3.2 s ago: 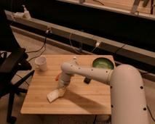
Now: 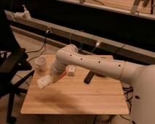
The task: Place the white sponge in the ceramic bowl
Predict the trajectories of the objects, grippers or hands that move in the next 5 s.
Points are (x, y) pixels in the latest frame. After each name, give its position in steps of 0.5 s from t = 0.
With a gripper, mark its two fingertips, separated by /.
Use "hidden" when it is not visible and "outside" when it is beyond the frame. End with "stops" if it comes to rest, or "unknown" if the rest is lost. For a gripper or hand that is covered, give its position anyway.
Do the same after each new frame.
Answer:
white sponge: (46, 81) (54, 78) (62, 75) (70, 72) (76, 70) (78, 68) (80, 66) (82, 65) (84, 63) (86, 61) (88, 60)
robot's right gripper: (52, 80)/(51, 74) (47, 75)/(47, 73) (56, 72)/(56, 71) (74, 71)/(74, 70) (83, 72)/(84, 67) (81, 73)/(82, 68) (84, 71)/(85, 66) (84, 70)/(85, 66) (85, 68)/(86, 64) (91, 61)/(92, 60) (101, 55)/(102, 54)

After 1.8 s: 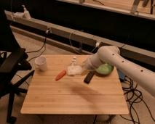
white sponge: (75, 70) (77, 69) (79, 67) (81, 65) (83, 64) (85, 62) (87, 60) (89, 59) (91, 57) (93, 55) (95, 54)
robot's right gripper: (82, 72)/(82, 67) (82, 72)/(82, 67) (84, 72)/(85, 67) (84, 70)/(85, 65) (83, 68)/(84, 63) (90, 65)/(90, 64) (97, 56)/(97, 56) (100, 57)/(103, 53) (100, 57)/(103, 53) (99, 58)/(102, 55) (98, 57)/(101, 53)

